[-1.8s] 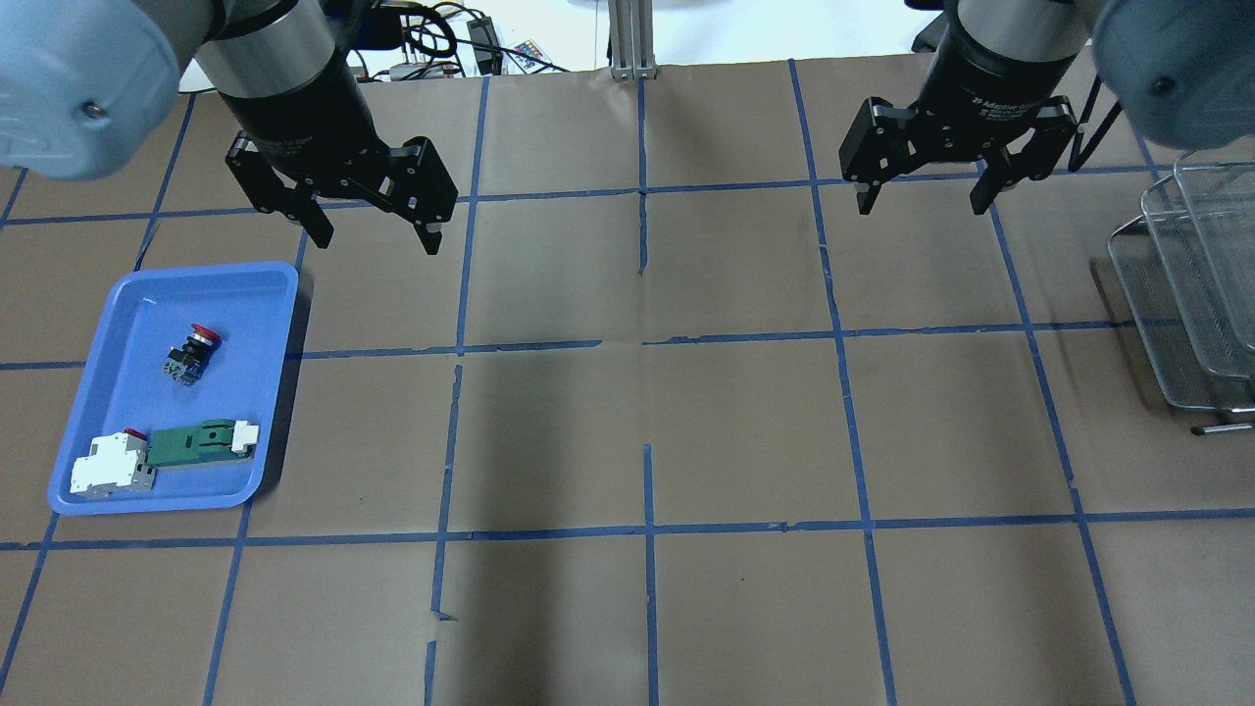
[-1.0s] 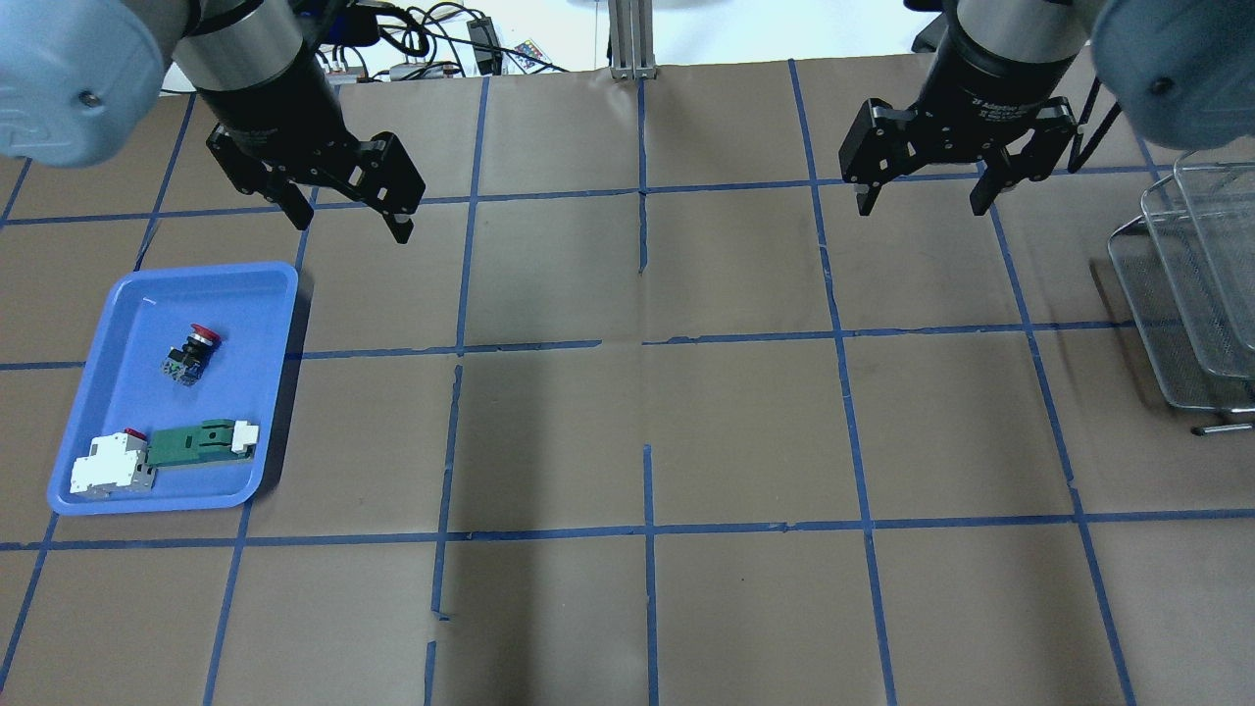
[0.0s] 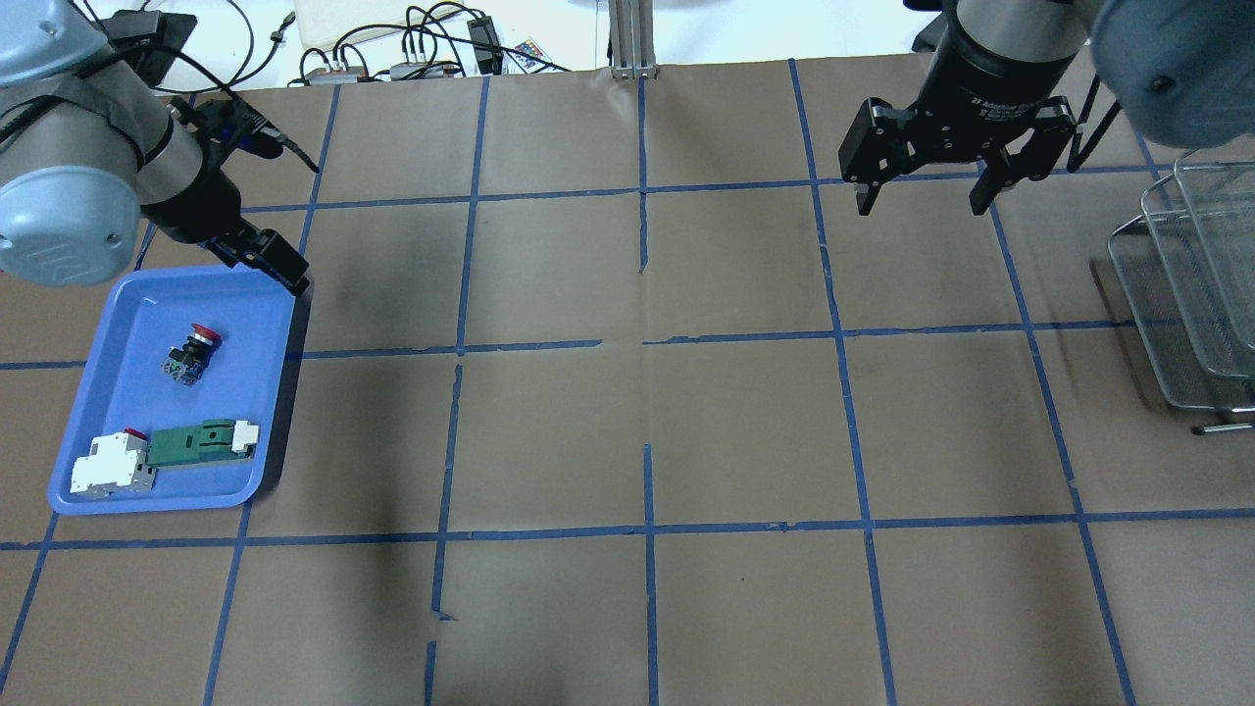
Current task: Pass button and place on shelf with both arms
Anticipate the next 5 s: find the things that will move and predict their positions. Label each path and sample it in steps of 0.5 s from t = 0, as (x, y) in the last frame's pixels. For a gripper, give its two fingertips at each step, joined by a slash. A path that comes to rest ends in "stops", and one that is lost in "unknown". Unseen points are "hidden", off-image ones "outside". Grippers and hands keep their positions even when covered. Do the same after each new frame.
red push button: (190, 353) (190, 353) (190, 353) (189, 351) (190, 341) (260, 299) (348, 261) (491, 259) (645, 257) (705, 255) (742, 256)
robot's left gripper: (222, 269)/(279, 297) (176, 301)/(222, 331) (161, 334)/(204, 361) (173, 352)/(203, 372) (178, 337)/(196, 353) (241, 277)/(246, 302) (396, 252)/(393, 281) (536, 247)/(532, 278) (647, 257)/(649, 288) (700, 258)/(707, 293) (734, 259)/(743, 296)
robot's right gripper: (868, 208)/(973, 207) (869, 207)/(974, 207) (870, 221)/(976, 221) (870, 223)/(976, 223) (871, 224)/(978, 224) (875, 204)/(983, 197) (891, 197)/(981, 170) (935, 196)/(994, 158) (884, 229)/(904, 166) (861, 262)/(857, 179) (833, 266)/(832, 177)

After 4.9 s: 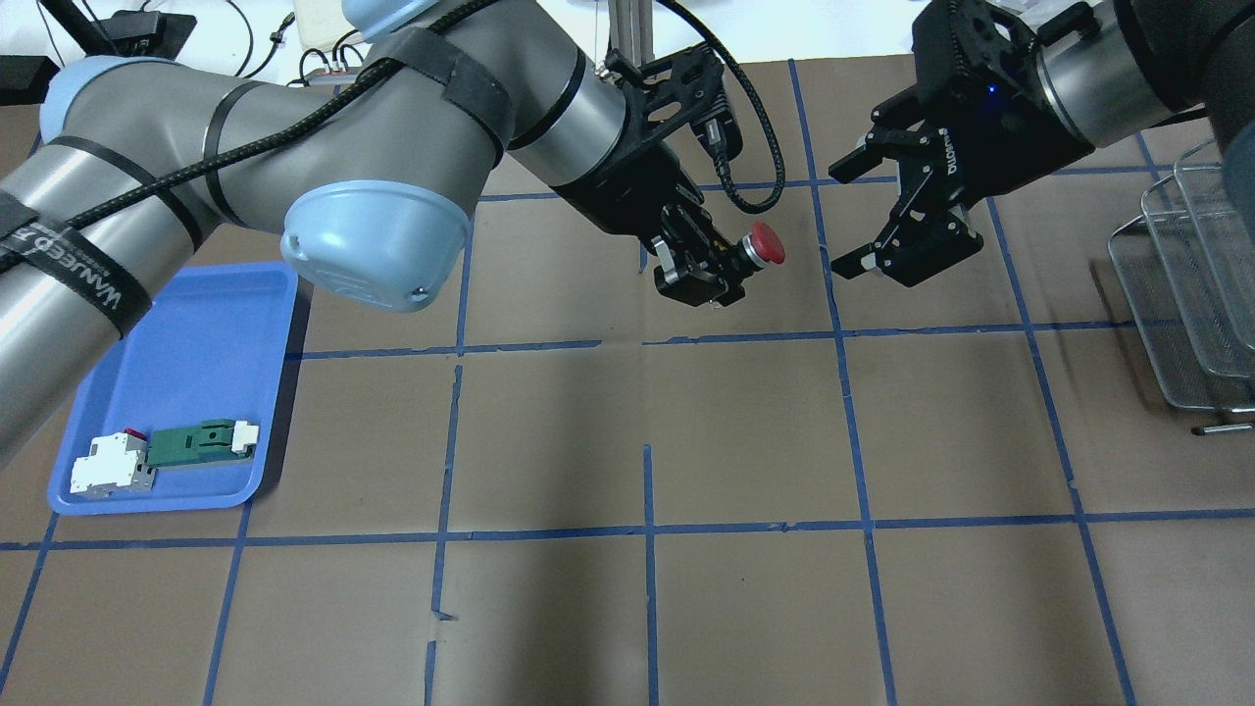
red push button: (737, 257) (761, 253) (773, 251) (778, 251) (779, 251) (782, 251) (789, 251) (905, 234) hidden hidden hidden
robot's left gripper: (727, 260)/(736, 297) (757, 254)/(766, 293) (769, 252)/(776, 293) (769, 254)/(776, 295) (770, 252)/(777, 293) (766, 247)/(775, 300) (743, 221)/(759, 310) (628, 230)/(656, 307) (462, 219)/(512, 284) (321, 238)/(404, 277) (302, 255)/(405, 258)
robot's right gripper: (836, 267)/(835, 180) (808, 276)/(804, 182) (791, 290)/(785, 195) (791, 302)/(785, 207) (787, 297)/(782, 218) (782, 277)/(779, 237) (788, 276)/(786, 237) (957, 247)/(960, 212) (1189, 216)/(1198, 184) outside outside

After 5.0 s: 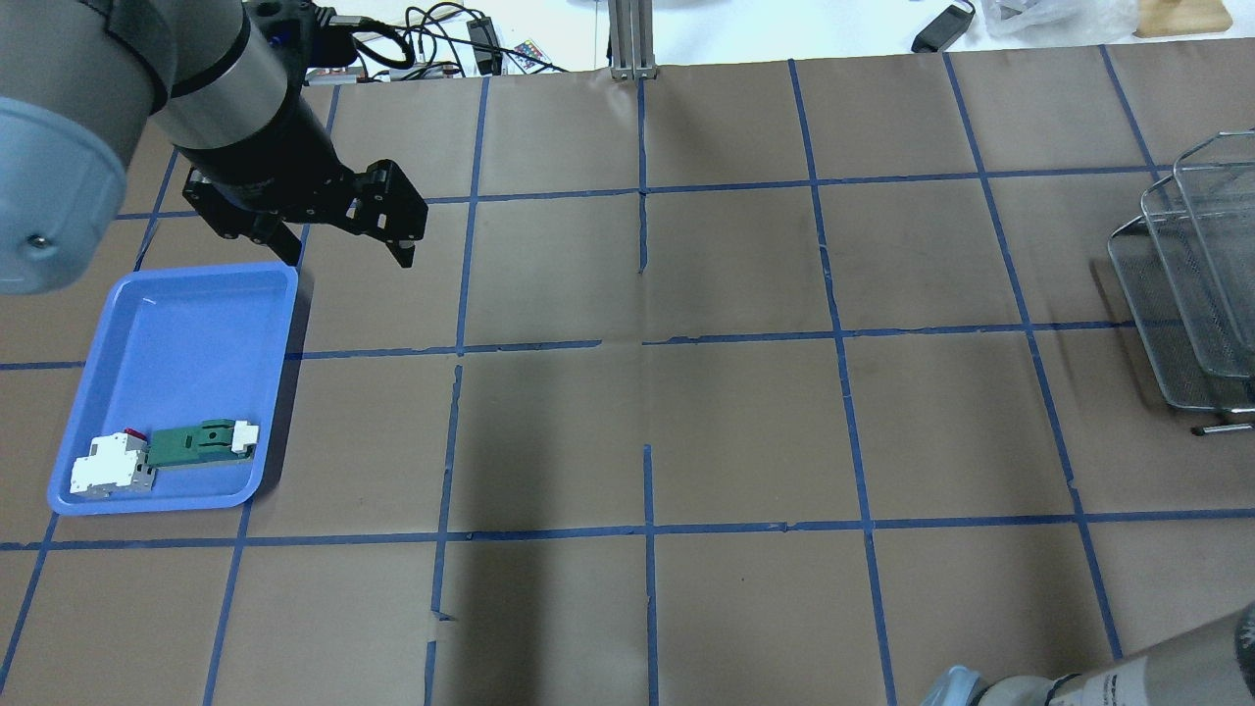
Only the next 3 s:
robot's right gripper: outside outside outside outside (1077, 228)/(1151, 177) (876, 242)/(976, 214) (856, 233)/(960, 219)

